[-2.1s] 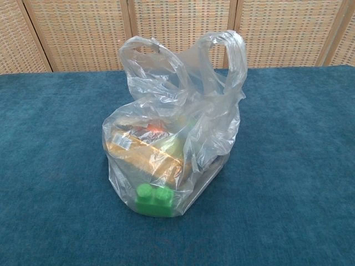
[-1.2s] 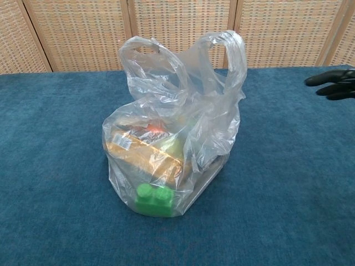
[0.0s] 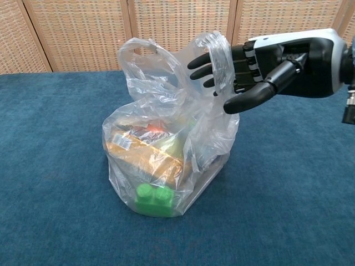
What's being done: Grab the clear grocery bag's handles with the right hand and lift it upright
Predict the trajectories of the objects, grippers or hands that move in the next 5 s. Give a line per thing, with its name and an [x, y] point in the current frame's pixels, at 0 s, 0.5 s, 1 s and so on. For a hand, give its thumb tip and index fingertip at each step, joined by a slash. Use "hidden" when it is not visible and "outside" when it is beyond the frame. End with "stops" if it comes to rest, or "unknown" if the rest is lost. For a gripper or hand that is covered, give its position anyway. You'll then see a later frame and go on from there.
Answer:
clear plastic grocery bag with items: [172, 132] [170, 131] [170, 127] [172, 126] [172, 126] [172, 127] [172, 125] [169, 118] [168, 113] stops
left robot hand: outside outside outside outside [108, 71]/[122, 17] [142, 60]/[148, 40] [151, 49]/[151, 38] [145, 28]/[147, 19] [137, 6]/[139, 0] outside outside
right robot hand: [225, 108]/[188, 66] [177, 44]/[156, 48] [179, 1]/[158, 19] [195, 2]/[170, 21] [201, 4]/[173, 22] [199, 17]/[172, 34] [202, 7]/[174, 26] [206, 5]/[178, 23] [210, 6]/[182, 23] [212, 1]/[186, 16] [203, 0]/[178, 5]

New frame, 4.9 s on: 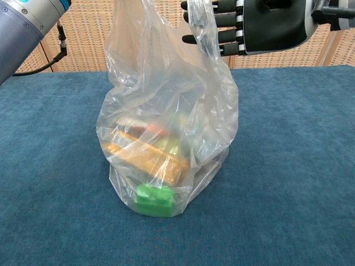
right robot hand: [206, 0]/[181, 5] [187, 0]/[165, 4] [173, 0]/[153, 5] [168, 0]/[150, 1] [178, 0]/[160, 5] [173, 0]/[153, 1] [164, 0]/[144, 0] [159, 0]/[142, 0] [158, 0]/[141, 1] [156, 0]/[141, 0] [152, 0]/[137, 0]

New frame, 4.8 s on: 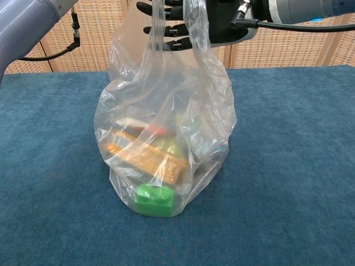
clear plastic grocery bag with items: [165, 109] [165, 108] [165, 109] [166, 108] [167, 107] [167, 106] [168, 104] [168, 102] [167, 100] [169, 98] [174, 101]
left robot hand: outside outside outside outside [151, 3]/[158, 0] [122, 4]/[132, 0] [78, 2]/[89, 0] outside outside outside outside
right robot hand: [155, 0]/[140, 0] [146, 0]/[133, 0] [153, 0]/[136, 0] [163, 0]/[145, 0] [169, 0]/[153, 0] [171, 0]/[156, 0] [172, 0]/[158, 0] [165, 0]/[150, 0] [157, 0]/[143, 0] [159, 0]/[145, 0] [171, 0]/[159, 0]

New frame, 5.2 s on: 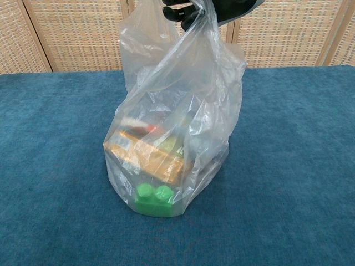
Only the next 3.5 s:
clear plastic grocery bag with items: [175, 103] [177, 104] [179, 99] [179, 94] [172, 81] [158, 64] [161, 28] [176, 35]
right robot hand: [175, 0]/[165, 0] [184, 0]/[174, 0] [187, 0]/[177, 0] [183, 0]/[173, 0] outside outside outside outside

